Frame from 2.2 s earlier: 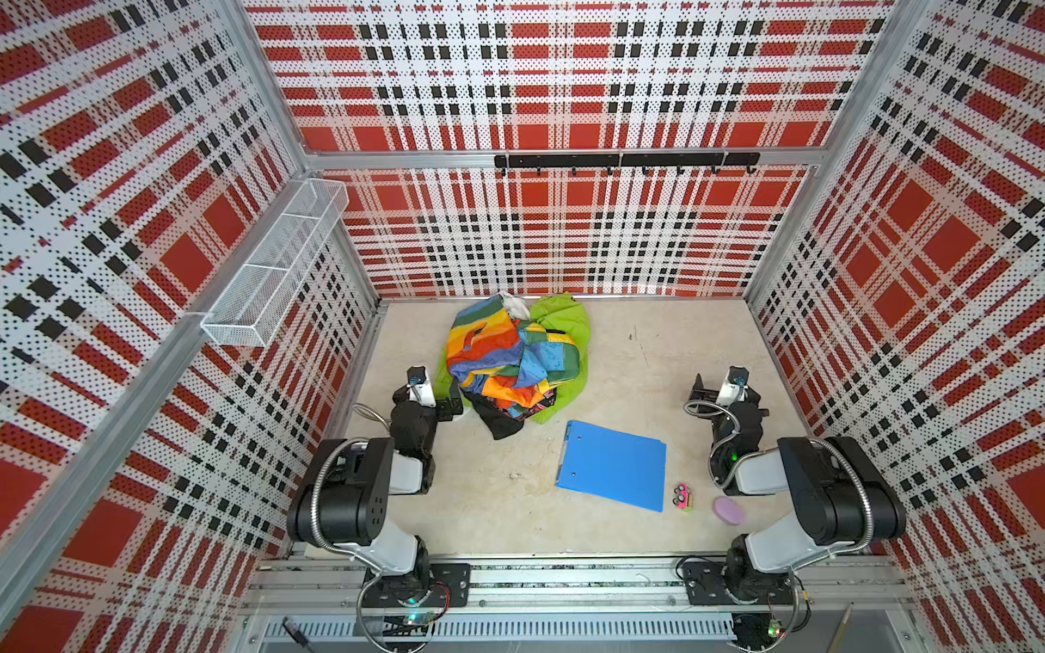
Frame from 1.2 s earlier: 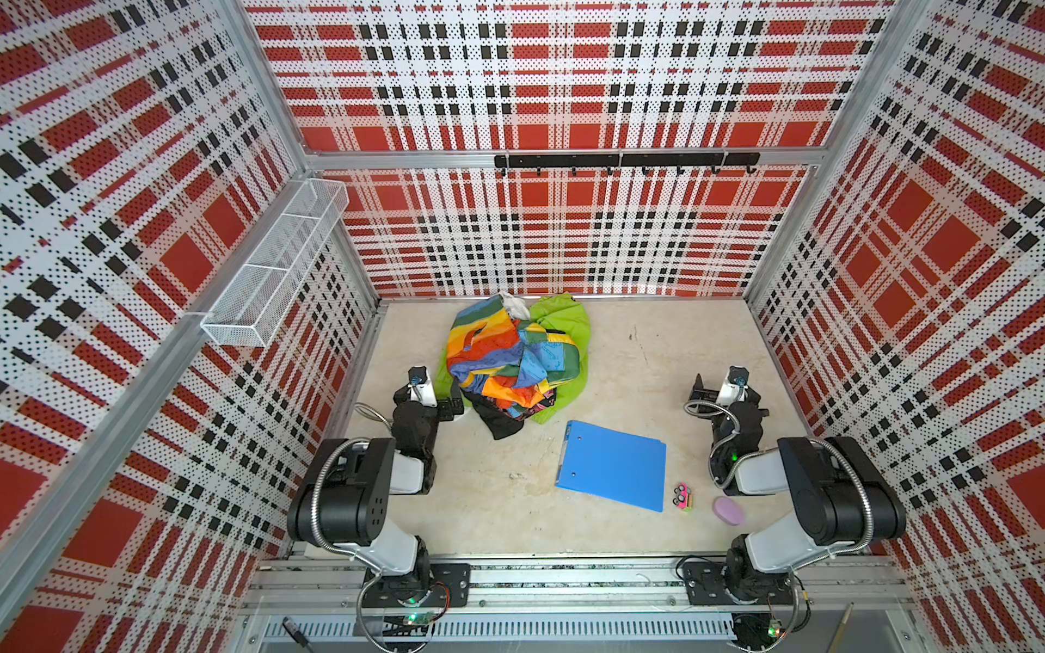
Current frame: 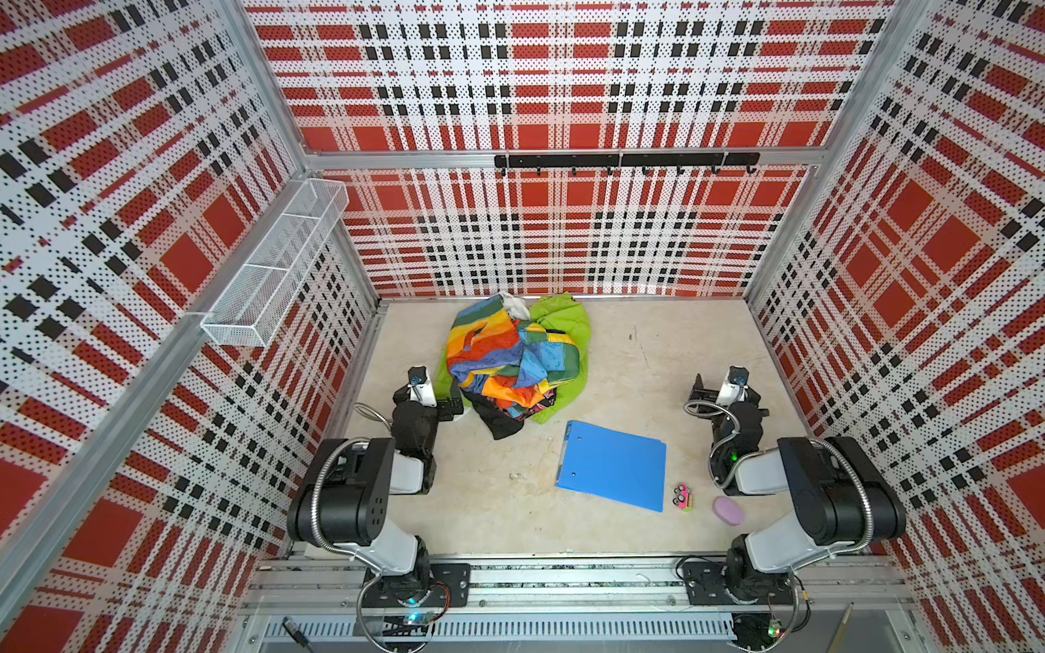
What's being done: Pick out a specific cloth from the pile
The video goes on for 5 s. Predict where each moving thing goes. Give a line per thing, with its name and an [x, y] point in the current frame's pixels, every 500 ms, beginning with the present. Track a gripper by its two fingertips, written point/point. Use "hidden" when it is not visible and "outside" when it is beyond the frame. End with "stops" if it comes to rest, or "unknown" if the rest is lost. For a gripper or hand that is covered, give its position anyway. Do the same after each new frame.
left gripper: [403, 387]/[456, 385] [402, 389]/[456, 387] [407, 375]/[462, 373] [440, 358]/[488, 359] [479, 361]/[516, 368] [496, 374]/[523, 386] [499, 378]/[517, 390] [505, 360]/[519, 370] [503, 355]/[517, 365] [496, 368]/[510, 380] [488, 381]/[503, 395]
right gripper: [699, 375]/[749, 387] [700, 379]/[753, 392] [702, 346]/[760, 359] [642, 340]/[700, 346] [585, 362]/[631, 357] [550, 384]/[580, 370] [531, 385]/[549, 374] [530, 364]/[543, 357] [540, 352]/[551, 345] [553, 352]/[563, 342] [566, 351]/[576, 340]

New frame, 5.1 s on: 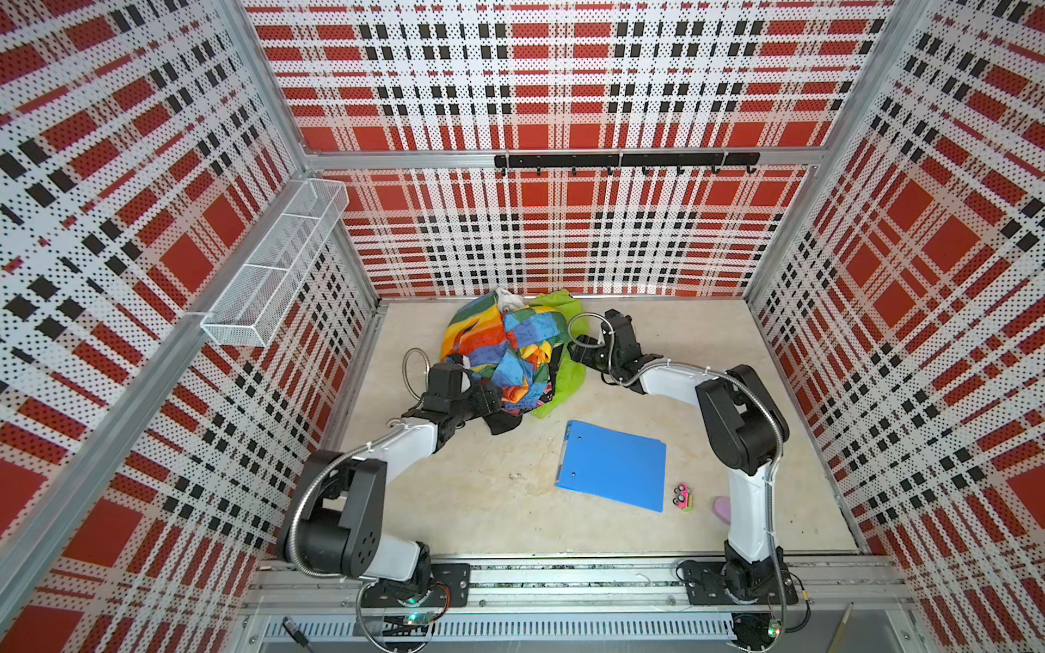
lime green cloth: [554, 348] [553, 348] [552, 348] [552, 349] [553, 350] [554, 344] [559, 339] stops
rainbow striped cloth: [505, 346] [503, 347] [502, 347] [500, 347] [491, 342] [483, 336] [479, 335] [476, 338] [474, 353] [472, 370] [470, 373]
black cloth: [501, 393] [501, 393] [501, 393] [501, 393] [502, 390] [509, 374] [515, 357] [513, 352] stops
left gripper: [487, 384]/[501, 398] [484, 388]/[502, 402] [482, 393]/[502, 405] [482, 392]/[503, 404] [497, 376]/[511, 388] [512, 373]/[523, 384] [509, 369]/[521, 379] [501, 358]/[513, 368] [502, 360]/[514, 371] [505, 363]/[517, 374] [510, 358]/[521, 369]
right gripper: [568, 351]/[578, 340] [562, 354]/[572, 342] [555, 357]/[565, 344] [546, 359]/[556, 347] [530, 353]/[539, 344] [528, 336]/[536, 329] [534, 324]/[541, 318] [535, 322]/[542, 315] [536, 308]/[543, 301] [537, 296]/[544, 290] [537, 308]/[544, 301]

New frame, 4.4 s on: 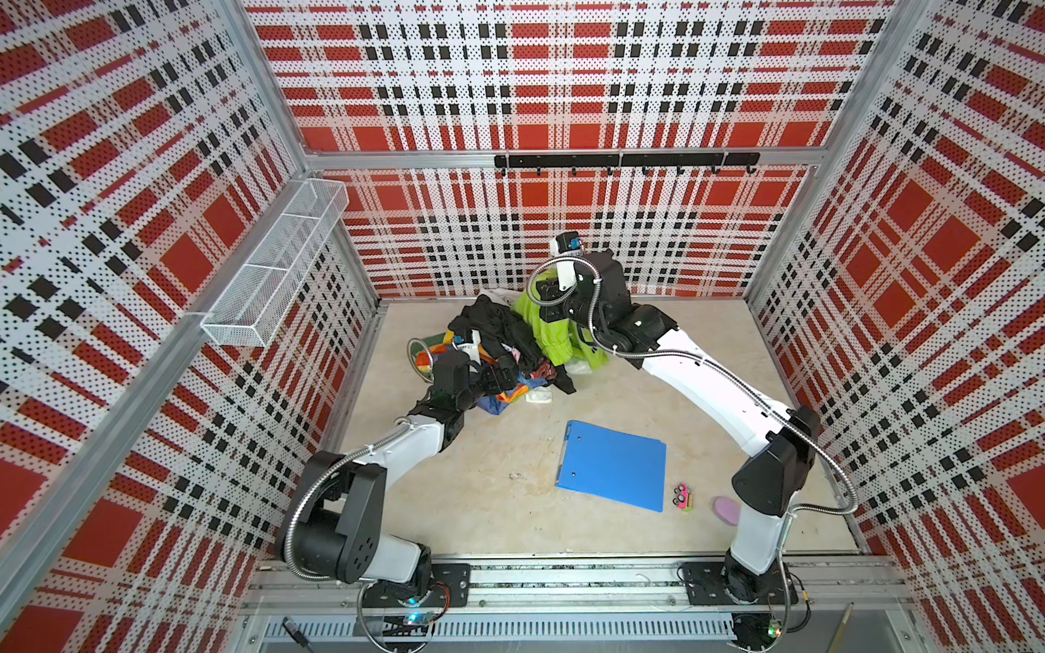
lime green cloth: [560, 323] [561, 330] [561, 337] [561, 325] [559, 300] [581, 276] [608, 253] [644, 243] [710, 292] [777, 341] [744, 363]
black cloth: [508, 340] [515, 344] [521, 348] [527, 348] [533, 345] [535, 348] [536, 354] stops
white cloth: [508, 310] [508, 310] [508, 310] [509, 310] [511, 310] [518, 311] [527, 311] stops
left gripper: [505, 364]/[516, 375] [509, 359]/[520, 370] [514, 353]/[524, 365] [517, 354]/[527, 365] [517, 360]/[530, 370] [510, 353]/[525, 363] [501, 343]/[517, 352] [493, 338]/[511, 350] [490, 356]/[513, 376] [487, 374]/[514, 402] [492, 374]/[521, 398]
right gripper: [537, 294]/[544, 287] [537, 305]/[544, 299] [537, 317]/[544, 310] [540, 298]/[546, 291] [544, 258]/[551, 251] [583, 210]/[590, 205] [629, 159]/[638, 156] [679, 129]/[689, 127] [744, 180]/[753, 177] [808, 230]/[818, 227] [767, 291]/[776, 286]

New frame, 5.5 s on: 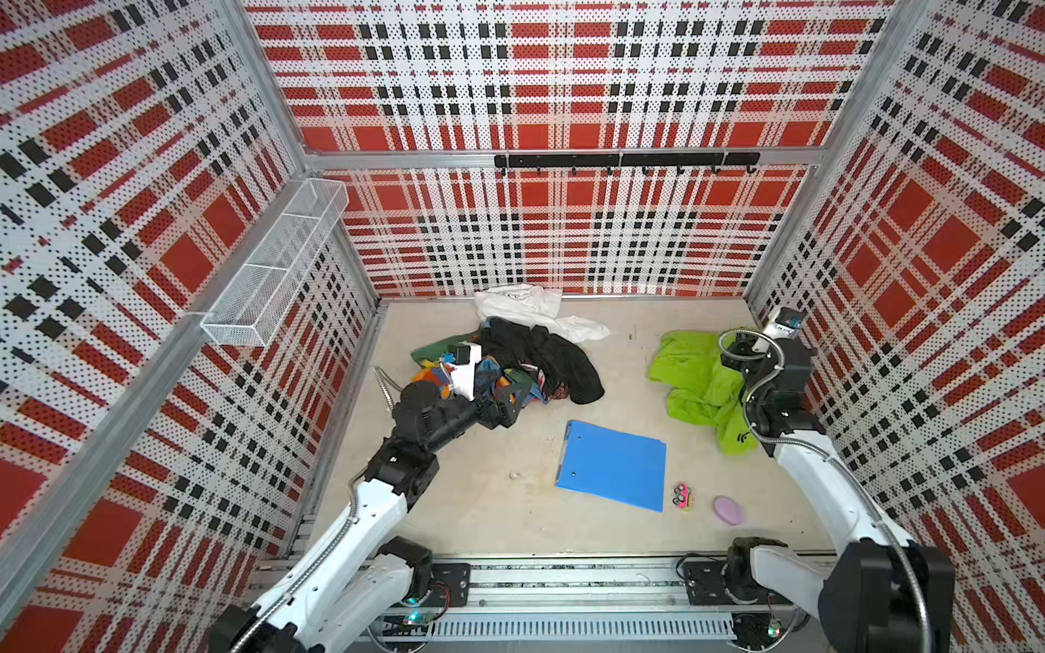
lime green cloth: [710, 385] [712, 385] [715, 384] [717, 384] [715, 385] [710, 380] [697, 366] stops
left gripper: [498, 374]/[527, 395] [498, 374]/[525, 396] [496, 374]/[522, 397] [496, 376]/[522, 400] [492, 380]/[521, 404] [489, 384]/[518, 408] [490, 384]/[518, 406] [490, 384]/[518, 406] [462, 386]/[498, 400] [435, 387]/[479, 393] [421, 391]/[470, 390]
right gripper: [725, 351]/[733, 344] [703, 378]/[710, 370] [694, 389]/[700, 380] [703, 374]/[715, 358] [719, 369]/[731, 353] [707, 367]/[717, 353] [686, 354]/[696, 341] [705, 335]/[717, 315] [697, 353]/[726, 343] [688, 371]/[734, 370] [685, 384]/[741, 389]

